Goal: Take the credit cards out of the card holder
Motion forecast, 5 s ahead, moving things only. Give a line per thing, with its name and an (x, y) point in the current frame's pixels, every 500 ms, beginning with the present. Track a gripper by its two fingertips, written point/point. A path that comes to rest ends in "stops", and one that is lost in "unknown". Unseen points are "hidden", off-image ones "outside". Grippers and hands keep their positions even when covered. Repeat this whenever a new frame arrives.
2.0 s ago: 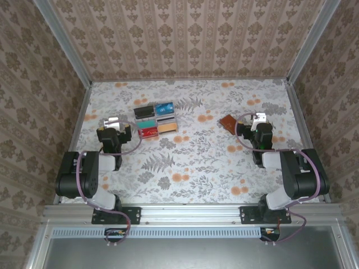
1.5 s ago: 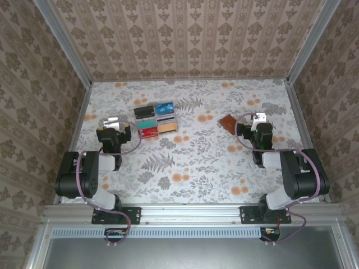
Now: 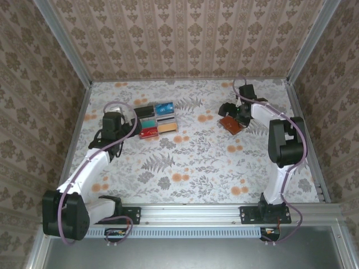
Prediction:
brown leather card holder: (231, 124) (219, 131) (212, 141) (212, 141) (212, 141) (211, 140) (204, 138) (188, 137) (186, 142) (190, 146) (192, 147)
robot's left gripper: (116, 128)/(135, 123) (120, 128)/(139, 123) (130, 130)/(148, 125) (181, 134)/(193, 130) (200, 139)/(208, 135) (204, 141)/(210, 138) (204, 140)/(206, 140) (182, 136)/(185, 136) (184, 140)/(187, 142) (190, 143)/(202, 147) (160, 141)/(179, 139)
robot's right gripper: (222, 114)/(237, 121) (210, 124)/(225, 128) (206, 135)/(222, 139) (216, 139)/(224, 141) (216, 139)/(221, 141) (214, 139)/(218, 142) (213, 136)/(220, 140) (223, 122)/(235, 127) (235, 124)/(247, 131) (238, 126)/(250, 133) (200, 134)/(212, 136)

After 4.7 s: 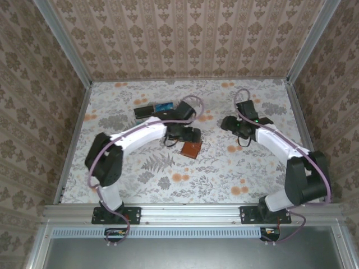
robot's left gripper: (180, 138)/(196, 140) (157, 143)/(175, 140) (164, 145)/(177, 141) (173, 150)/(180, 147) (178, 151)/(184, 147) (183, 149)/(187, 146) (185, 146)/(186, 145) stops
robot's right gripper: (225, 126)/(237, 131) (192, 141)/(203, 142) (184, 143)/(193, 142) (193, 144)/(199, 144) (193, 147)/(198, 148) (194, 147)/(199, 148) (192, 143)/(199, 144) (188, 143)/(195, 144) (189, 144)/(195, 145) (196, 144)/(201, 145) (198, 142)/(205, 143)

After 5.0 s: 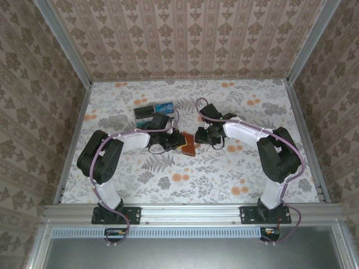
brown leather card holder: (188, 144) (188, 146) (187, 148) (187, 150) (191, 150) (195, 150) stops
robot's left gripper: (184, 145)/(185, 145) (183, 146)/(187, 144) (171, 147)/(186, 140) (158, 146)/(173, 139) (178, 145)/(187, 142) (183, 146)/(195, 142) (182, 149)/(195, 145) (183, 149)/(195, 145) (182, 149)/(192, 146) stops
robot's right gripper: (198, 142)/(205, 143) (197, 145)/(201, 146) (198, 140)/(199, 140) (191, 141)/(192, 141) (211, 146)/(212, 146) (215, 146)/(216, 146) stops

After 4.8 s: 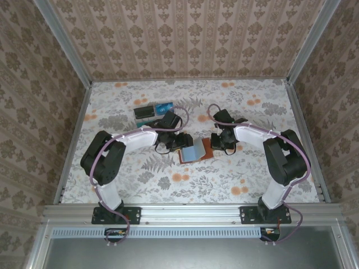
brown leather card holder: (196, 150) (196, 150) (197, 150) (197, 150) (198, 151) (200, 152) (203, 152) (205, 152) (205, 151) (205, 150) (205, 148)
robot's left gripper: (182, 148)/(191, 146) (183, 150)/(192, 147) (189, 149)/(197, 146) (190, 149)/(197, 146) (191, 148)/(198, 146) (196, 147)/(203, 144) (195, 149)/(200, 147) (195, 149)/(200, 147) (196, 149)/(200, 147) (191, 147)/(196, 145) (191, 146)/(196, 144)
robot's right gripper: (215, 148)/(215, 148) (215, 149)/(215, 149) (214, 150)/(215, 150) (214, 141)/(221, 141) (206, 150)/(211, 151) (206, 150)/(210, 151) (209, 146)/(215, 147) (203, 148)/(210, 148) (203, 158)/(209, 158) (204, 155)/(209, 155) (204, 154)/(208, 155)

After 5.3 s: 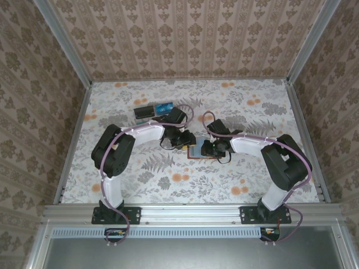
robot's left gripper: (189, 147)/(194, 145) (193, 148)/(198, 146) (191, 149)/(196, 147) (193, 148)/(198, 146) (196, 147)/(200, 145) (198, 147)/(199, 147) (208, 147)/(213, 146) (216, 149)/(223, 147) (211, 147)/(214, 146) (191, 141)/(195, 139) (189, 145)/(195, 143)
robot's right gripper: (204, 154)/(208, 154) (204, 153)/(207, 154) (203, 153)/(207, 154) (203, 153)/(206, 154) (203, 153)/(206, 154) (207, 147)/(212, 149) (223, 137)/(229, 139) (226, 139)/(232, 141) (221, 150)/(224, 151) (213, 147)/(216, 149) (209, 148)/(213, 149)

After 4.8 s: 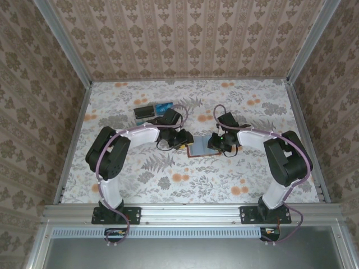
brown leather card holder: (204, 146) (204, 146) (204, 146) (204, 146) (203, 147) (201, 148) (198, 149) stops
robot's left gripper: (187, 146)/(192, 144) (191, 146)/(197, 144) (187, 143)/(193, 140) (165, 145)/(176, 139) (164, 146)/(177, 138) (166, 146)/(179, 138) (176, 143)/(183, 138) (184, 148)/(187, 146) (185, 150)/(187, 149) (185, 149)/(188, 148) (195, 144)/(198, 142)
robot's right gripper: (209, 148)/(213, 149) (209, 148)/(213, 149) (206, 139)/(215, 140) (193, 147)/(206, 145) (192, 149)/(206, 148) (196, 149)/(204, 148) (193, 150)/(198, 150) (192, 151)/(197, 151) (199, 148)/(207, 148) (210, 138)/(219, 138) (207, 136)/(215, 137)

